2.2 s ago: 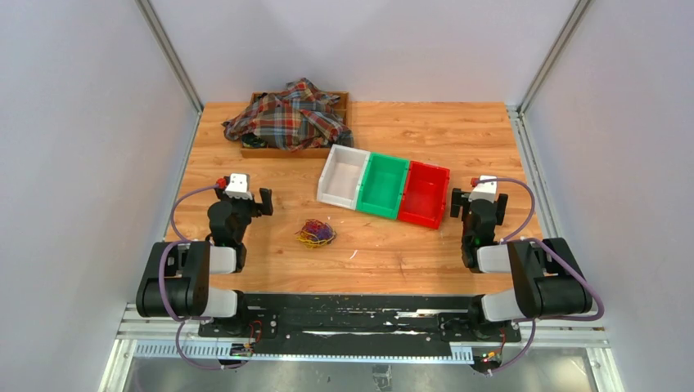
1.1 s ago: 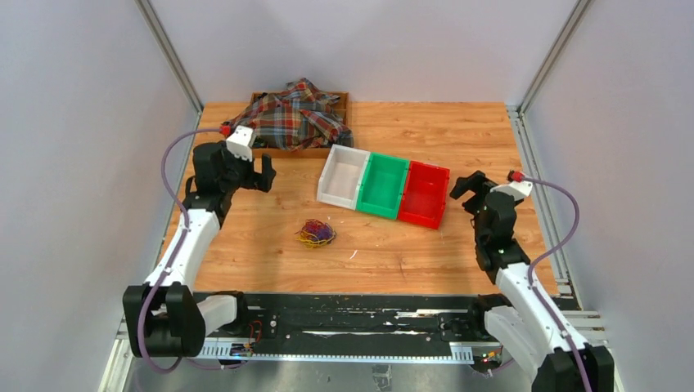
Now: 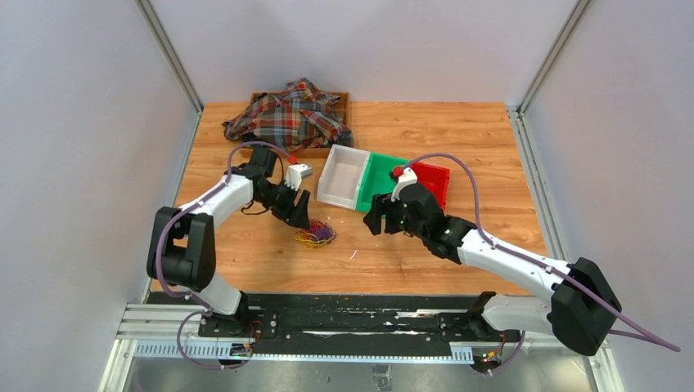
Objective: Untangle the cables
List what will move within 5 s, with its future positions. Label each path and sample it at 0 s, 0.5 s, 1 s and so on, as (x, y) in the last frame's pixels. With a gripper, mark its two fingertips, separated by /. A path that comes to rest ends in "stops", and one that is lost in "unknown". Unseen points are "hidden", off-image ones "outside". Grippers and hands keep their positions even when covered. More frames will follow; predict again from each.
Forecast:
tangled multicolored cable bundle: (316, 233) (316, 233) (316, 234) (312, 229) (308, 224) (311, 220) (310, 210) (319, 208) (335, 215) (345, 232) (348, 239)
thin red cable: (316, 232) (316, 232) (316, 232) (313, 227) (310, 221) (313, 217) (312, 209) (318, 204) (325, 200) (300, 181) (300, 196)
thin red cable: (316, 233) (316, 233) (316, 233) (313, 228) (310, 223) (312, 219) (310, 210) (319, 208) (335, 215) (345, 233) (348, 240)
robot's left gripper: (299, 220)/(310, 227) (306, 219)/(310, 222) (308, 224)/(309, 225) (306, 214)/(306, 214) (308, 209)/(308, 209) (313, 203)/(313, 203) (317, 203)/(317, 203) (321, 188)/(321, 188) (312, 172)/(312, 172) (272, 108)/(272, 108) (263, 115)/(263, 115)
robot's right gripper: (365, 219)/(385, 213) (366, 220)/(382, 215) (368, 220)/(382, 216) (347, 219)/(369, 210) (321, 217)/(341, 204) (313, 211)/(333, 199) (307, 208)/(327, 198) (310, 200)/(329, 193) (330, 218)/(343, 214) (339, 233)/(350, 231) (347, 241)/(362, 239)

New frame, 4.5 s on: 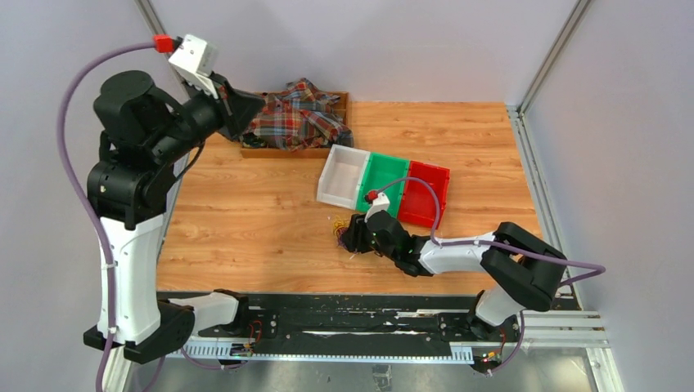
thin red cable: (297, 179) (300, 197) (306, 201) (317, 171) (331, 168) (329, 172) (331, 173) (336, 173) (340, 176) stops
robot's left gripper: (265, 99)/(265, 99) (269, 125)/(269, 125) (291, 161)/(291, 161) (307, 140)/(307, 140) (323, 109)/(323, 109) (324, 115)/(324, 115) (330, 98)/(330, 98) (328, 142)/(328, 142) (341, 154)/(341, 154) (343, 167)/(343, 167) (340, 170)/(343, 173)
robot's right gripper: (341, 236)/(352, 234) (347, 240)/(362, 237) (342, 233)/(365, 223) (328, 179)/(349, 171) (341, 167)/(363, 162) (360, 172)/(381, 169) (364, 177)/(385, 175) (373, 177)/(393, 176) (380, 179)/(400, 180) (388, 177)/(407, 180) (386, 178)/(405, 180)

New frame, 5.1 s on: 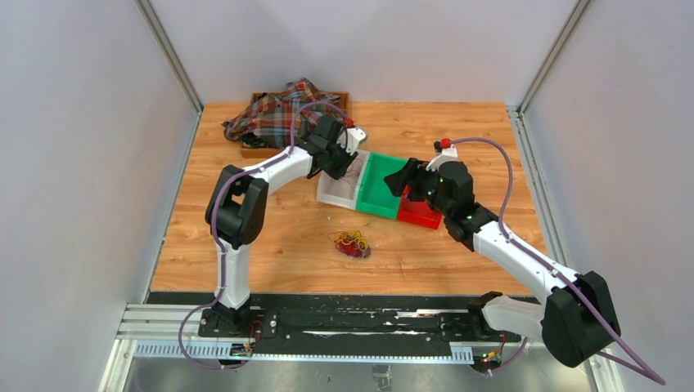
tangled multicolored cable bundle: (351, 244) (351, 244) (351, 244) (351, 244) (348, 239) (339, 227) (341, 226) (334, 226) (326, 232) (332, 234) (333, 216)
thin red cable: (350, 246) (350, 246) (350, 246) (350, 246) (347, 241) (339, 228) (340, 224) (335, 223) (329, 220) (335, 213) (334, 203)
robot's left gripper: (339, 169)/(345, 174) (339, 150)/(355, 166) (330, 159)/(348, 178) (330, 220)/(339, 235) (335, 227)/(337, 232) (335, 217)/(335, 217) (337, 212)/(337, 212) (340, 213)/(340, 213) (343, 190)/(343, 190) (337, 163)/(337, 163) (335, 179)/(335, 179)
robot's right gripper: (386, 178)/(404, 180) (388, 175)/(407, 176) (389, 177)/(407, 178) (388, 189)/(406, 189) (385, 191)/(404, 191) (362, 205)/(383, 197) (341, 218)/(361, 203) (326, 206)/(347, 194) (333, 213)/(353, 206) (342, 223)/(363, 218) (349, 202)/(373, 187)

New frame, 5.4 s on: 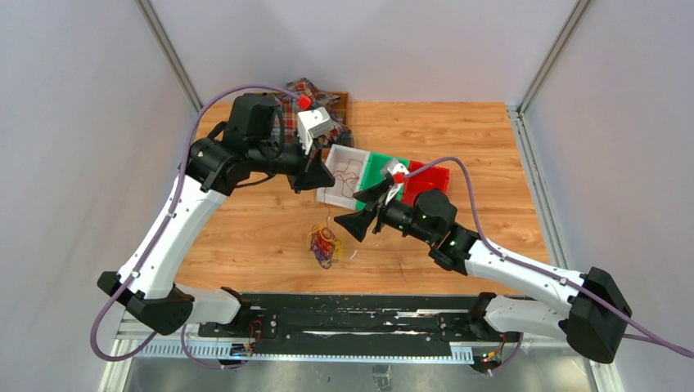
tangled multicolored cable bundle: (324, 245) (336, 215) (327, 227) (325, 216) (330, 223) (333, 229) (332, 231) (332, 234) (329, 236) (323, 238) (328, 243)
thin red cable: (326, 222) (335, 206) (330, 212) (325, 188) (317, 163) (307, 135) (307, 142) (307, 148) (300, 142) (262, 93) (241, 68)
robot's left gripper: (335, 182)/(335, 182) (337, 186)/(337, 186) (337, 178)/(337, 178) (336, 161)/(336, 161) (321, 122)/(321, 122) (278, 48)/(278, 48) (270, 73)/(270, 73) (299, 106)/(299, 106) (282, 79)/(282, 79) (232, 18)/(232, 18) outside
robot's right gripper: (335, 218)/(351, 196) (324, 198)/(342, 181) (312, 204)/(324, 192) (313, 214)/(324, 206) (323, 230)/(334, 224) (321, 234)/(332, 228) (323, 237)/(344, 226) (305, 213)/(323, 192) (298, 213)/(308, 203) (307, 225)/(316, 219) (315, 235)/(327, 228)

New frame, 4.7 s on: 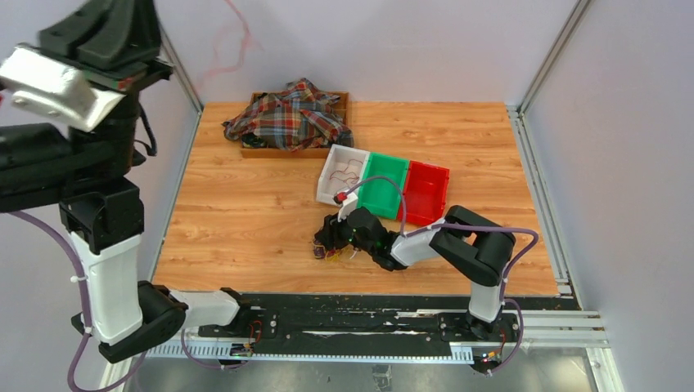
thin red cable: (230, 60) (251, 77) (288, 113) (299, 121) (312, 111) (320, 105) (332, 97) (340, 93) (342, 95) (350, 110) (361, 127)
robot's left gripper: outside outside (269, 65)/(269, 65) (296, 71)/(296, 71) (310, 71)/(310, 71) (319, 65)/(319, 65) (325, 62)/(325, 62) (328, 44)/(328, 44) (330, 59)/(330, 59) (336, 86)/(336, 86) (360, 99)/(360, 99)
robot's right gripper: (315, 235)/(325, 229) (311, 231)/(332, 220) (307, 210)/(328, 194) (329, 189)/(355, 179) (368, 178)/(396, 177) (376, 181)/(403, 180) (381, 184)/(408, 184) (385, 186)/(412, 187) (389, 185)/(416, 187) (392, 186)/(419, 188) (395, 190)/(422, 194)

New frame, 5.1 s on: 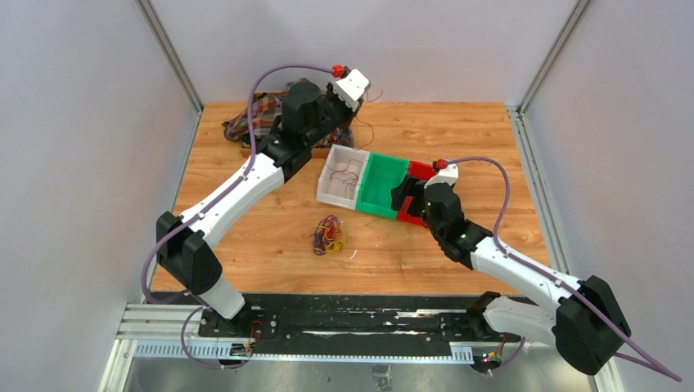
thin red cable: (363, 130) (356, 150) (348, 168) (346, 176) (345, 179) (344, 179) (344, 177) (344, 175) (343, 175) stops
robot's left gripper: (363, 99)/(363, 99) (358, 113)/(358, 113) (344, 134)/(344, 134) (342, 156)/(342, 156) (348, 168)/(348, 168) (354, 155)/(363, 171) (334, 134)/(351, 155) (325, 146)/(337, 155) (326, 154)/(332, 157) stops
robot's right gripper: (393, 190)/(420, 193) (366, 156)/(391, 154) (376, 172)/(401, 170) (391, 180)/(416, 180) (396, 184)/(420, 185) (398, 184)/(423, 186) (400, 185)/(426, 186) (399, 187)/(425, 187) stops

